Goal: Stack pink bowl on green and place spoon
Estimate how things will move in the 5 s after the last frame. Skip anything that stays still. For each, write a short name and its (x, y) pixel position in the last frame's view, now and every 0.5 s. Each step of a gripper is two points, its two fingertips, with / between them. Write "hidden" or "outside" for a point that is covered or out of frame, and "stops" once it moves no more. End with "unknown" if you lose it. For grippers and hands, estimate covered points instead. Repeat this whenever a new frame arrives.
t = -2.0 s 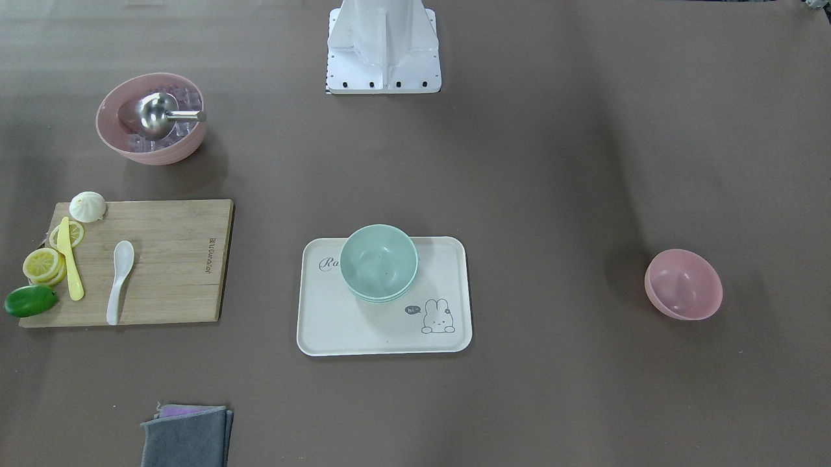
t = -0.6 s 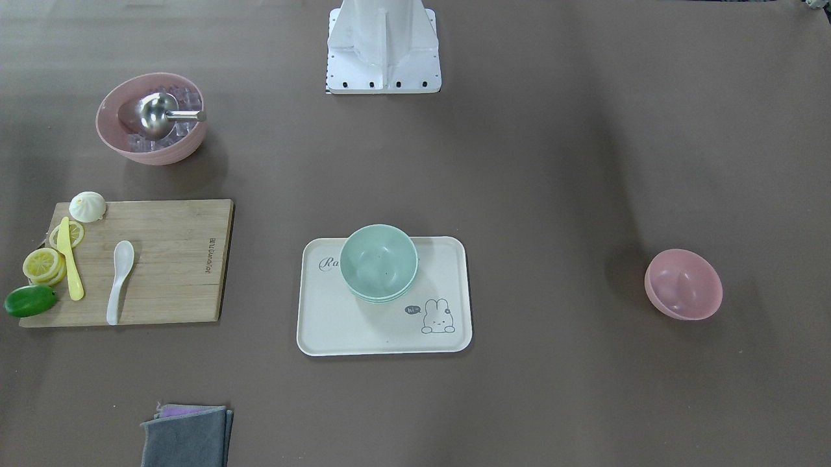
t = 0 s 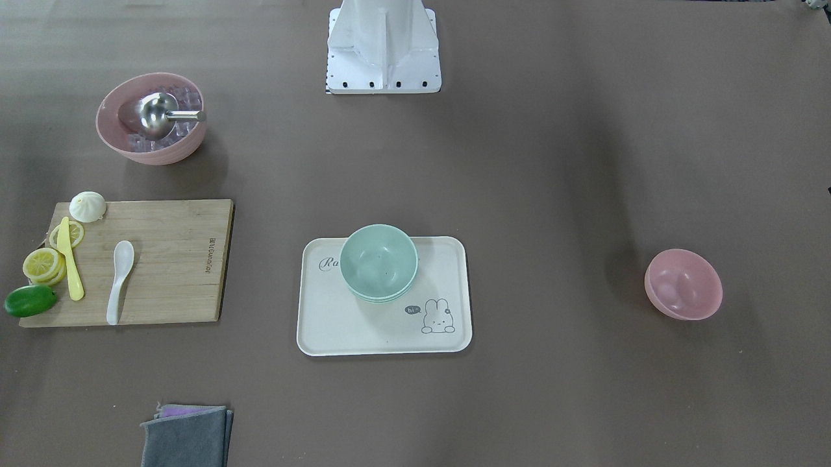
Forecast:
small pink bowl: (683, 284) (683, 284) (683, 284) (669, 280) (650, 274) (580, 274) (455, 262) (399, 251) (365, 242) (367, 246) (374, 257)
robot's left gripper: outside/(796, 219) (755, 256)/(714, 254) (716, 269)/(679, 266) (693, 269)/(669, 267) (664, 278)/(661, 277) (565, 287)/(563, 287) (448, 255)/(445, 255) (406, 241)/(404, 241) (399, 240)/(397, 239) (403, 246)/(400, 246) (408, 255)/(405, 255)
robot's right gripper: outside (6, 247)/outside (32, 261)/outside (38, 263)/outside (40, 268)/outside (53, 277)/outside (91, 274)/(35, 280) (97, 273)/(42, 279) (103, 273)/(47, 278) (110, 282)/(54, 286) (113, 283)/(58, 286)

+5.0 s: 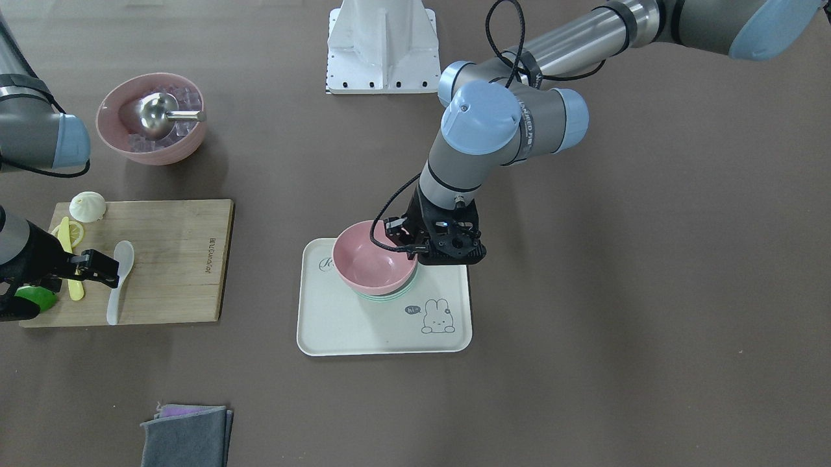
white soup spoon: (119, 278) (119, 278) (119, 278) (119, 278) (120, 278) (132, 285) (160, 292) (258, 277) (350, 263) (354, 258) (359, 254)
robot's left gripper: (408, 254)/(405, 254) (424, 260)/(400, 260) (484, 259)/(436, 258) (517, 262)/(470, 261) (523, 265)/(476, 264) (532, 263)/(485, 261) (605, 240)/(559, 233) (680, 218)/(638, 210) (687, 218)/(646, 211) stops
robot's right gripper: (113, 283)/(57, 286) (119, 281)/(64, 285) (124, 281)/(71, 284) (128, 280)/(85, 282) (126, 281)/(97, 282) (118, 283)/(114, 284) (164, 299)/(160, 299) (277, 288)/(274, 288) (352, 273)/(349, 272) (375, 269)/(354, 262) (328, 261)/(279, 253)

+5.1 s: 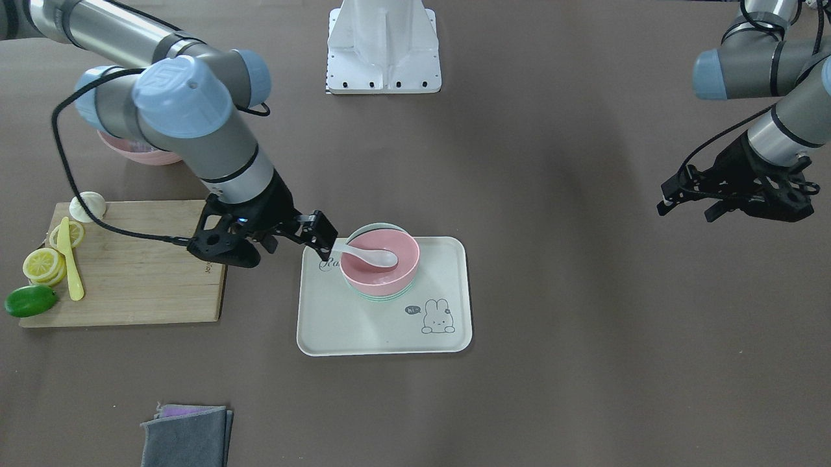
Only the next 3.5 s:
robot's left gripper: (694, 224)/(652, 217) (760, 223)/(716, 217) (798, 204)/(758, 200) (824, 191)/(784, 188) outside/(796, 187) outside/(806, 187) stops
robot's right gripper: (304, 261)/(254, 254) (115, 272)/(54, 274) outside outside outside outside outside outside

